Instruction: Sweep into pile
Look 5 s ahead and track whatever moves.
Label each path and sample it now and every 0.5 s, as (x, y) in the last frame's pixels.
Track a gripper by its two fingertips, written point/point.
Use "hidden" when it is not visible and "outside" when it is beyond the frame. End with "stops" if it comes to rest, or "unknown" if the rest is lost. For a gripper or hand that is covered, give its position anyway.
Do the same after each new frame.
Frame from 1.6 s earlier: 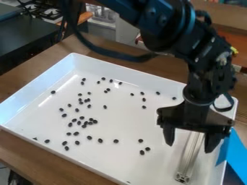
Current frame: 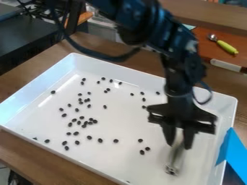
silver aluminium bar: (179, 142) (153, 130) (130, 118) (129, 109) (141, 104) (153, 98) (170, 101) (193, 116) (192, 117) (181, 116) (148, 105)
black beans: (95, 114) (94, 114) (92, 113) (91, 112) (89, 111) (88, 111) (87, 110) (87, 110) (87, 110) (88, 110) (85, 108)
black robot gripper: (171, 146)/(188, 149) (143, 130)/(158, 134) (119, 117)/(133, 120) (118, 109)/(132, 111) (131, 105)/(146, 106) (145, 101)/(160, 102) (162, 105)/(178, 105) (185, 119)/(202, 121) (184, 120)/(200, 122) (174, 118)/(189, 120) (140, 105)/(153, 106)

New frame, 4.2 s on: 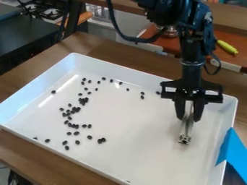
silver aluminium bar: (188, 116) (171, 113) (133, 99) (99, 87) (69, 76) (112, 80) (145, 132) (136, 135) (110, 120) (83, 105) (57, 90)
black beans: (87, 110) (87, 109) (84, 107) (78, 105) (69, 102) (69, 103) (69, 103) (68, 103) (64, 102) (60, 100) (55, 99)
black robot gripper: (181, 120)/(196, 122) (164, 115)/(178, 116) (123, 99)/(136, 100) (89, 86)/(102, 87) (59, 75)/(71, 76) (102, 80)/(115, 79) (134, 132)/(150, 135) (125, 133)/(141, 137) (99, 118)/(114, 121) (73, 102)/(87, 105) (47, 86)/(60, 89)

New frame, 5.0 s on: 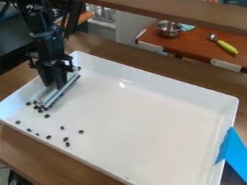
silver aluminium bar: (57, 90) (81, 89) (123, 120) (99, 130) (88, 118) (59, 104) (53, 92) (66, 97) (60, 102) (54, 89) (92, 98)
black beans: (55, 99) (55, 100) (55, 100) (55, 99) (59, 95) (56, 95) stops
black robot gripper: (47, 86)/(60, 89) (70, 88)/(84, 88) (112, 118)/(127, 120) (86, 130)/(100, 133) (76, 116)/(89, 119) (47, 101)/(59, 105) (42, 91)/(54, 94) (55, 95)/(68, 98) (48, 99)/(61, 103) (43, 87)/(56, 90) (81, 95)/(96, 97)

